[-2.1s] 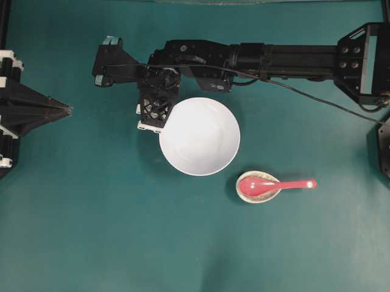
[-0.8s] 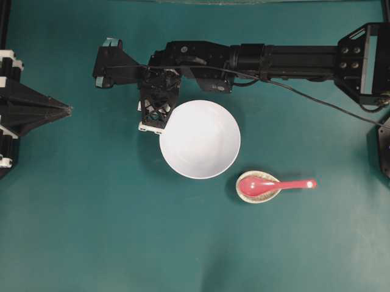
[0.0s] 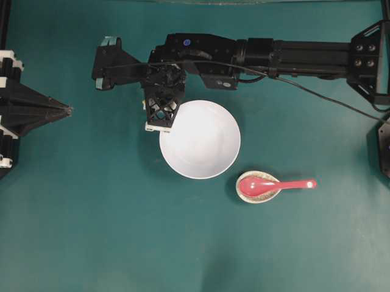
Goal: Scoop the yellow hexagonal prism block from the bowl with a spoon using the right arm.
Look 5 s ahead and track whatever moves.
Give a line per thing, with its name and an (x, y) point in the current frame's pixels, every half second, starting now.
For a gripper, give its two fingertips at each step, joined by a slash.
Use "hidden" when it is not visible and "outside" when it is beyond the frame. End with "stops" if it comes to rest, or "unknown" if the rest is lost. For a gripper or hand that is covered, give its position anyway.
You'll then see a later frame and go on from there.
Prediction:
robot's right gripper: (156, 116)/(159, 97) (132, 112)/(136, 84) (131, 108)/(143, 83) (136, 113)/(149, 89) (138, 114)/(151, 91) (142, 109)/(150, 92) (143, 97)/(152, 79) (165, 113)/(173, 92) (193, 129)/(200, 108) (199, 136)/(208, 104) (208, 158)/(214, 125)

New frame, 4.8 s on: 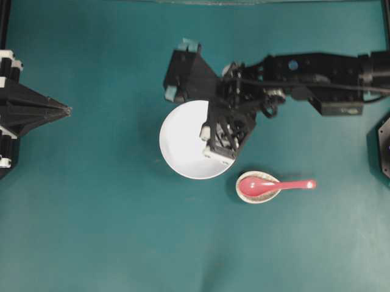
yellow hexagonal block: hidden (208, 143) (196, 144) stops
robot's right gripper: (202, 146)/(210, 113) (228, 161)/(230, 126) (264, 166)/(264, 132) (281, 173)/(279, 140) (286, 187)/(283, 154) (292, 199)/(288, 168) (291, 201)/(287, 171) (291, 199)/(288, 169) (290, 194)/(288, 174) (291, 196)/(289, 175) (295, 193)/(293, 172)

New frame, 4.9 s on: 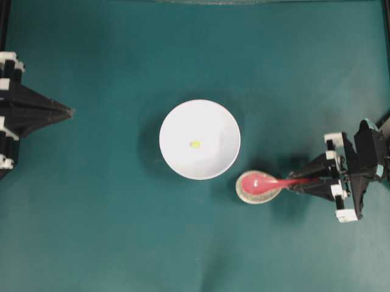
red spoon: (274, 183) (263, 171) (251, 151) (239, 131) (231, 129) (223, 138) (206, 141) (200, 135) (199, 128) (212, 128) (225, 129)
yellow hexagonal block: (196, 144) (196, 144) (196, 144) (196, 144) (196, 144) (193, 143) (184, 137) (196, 142) (201, 144) stops
robot's right gripper: (295, 193)/(293, 172) (285, 181)/(284, 160) (265, 153)/(266, 133) (247, 134)/(250, 114) (240, 136)/(243, 117) (231, 145)/(233, 125) (212, 145)/(214, 126) (206, 142)/(209, 122) (213, 134)/(218, 113) (245, 132)/(251, 113) (245, 130)/(253, 110)

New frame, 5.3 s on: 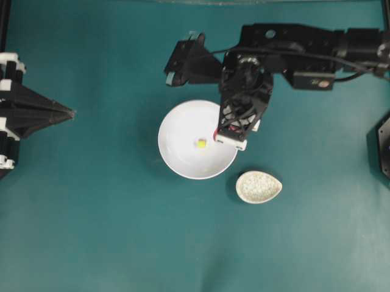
red spoon: (233, 129) (230, 131) (228, 134) (209, 135) (191, 136) (195, 135) (200, 135) (207, 129) (210, 124) (212, 120) (214, 116)
yellow hexagonal block: (201, 144) (201, 144) (201, 144) (183, 142) (165, 140) (171, 137) (179, 134) (186, 127) (191, 121) (192, 117) (193, 113)
robot's right gripper: (242, 133)/(249, 113) (237, 137)/(245, 118) (230, 142)/(237, 124) (214, 142)/(221, 124) (197, 141)/(204, 123) (197, 141)/(205, 124) (207, 141)/(215, 124) (218, 135)/(226, 119) (226, 131)/(234, 115) (229, 128)/(237, 111) (232, 125)/(239, 108)

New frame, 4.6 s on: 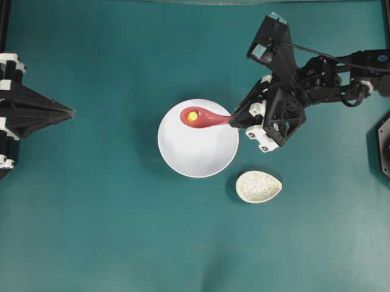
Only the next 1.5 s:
robot's right gripper: (230, 127)/(237, 110) (232, 125)/(239, 108) (235, 122)/(242, 104) (236, 122)/(242, 104)

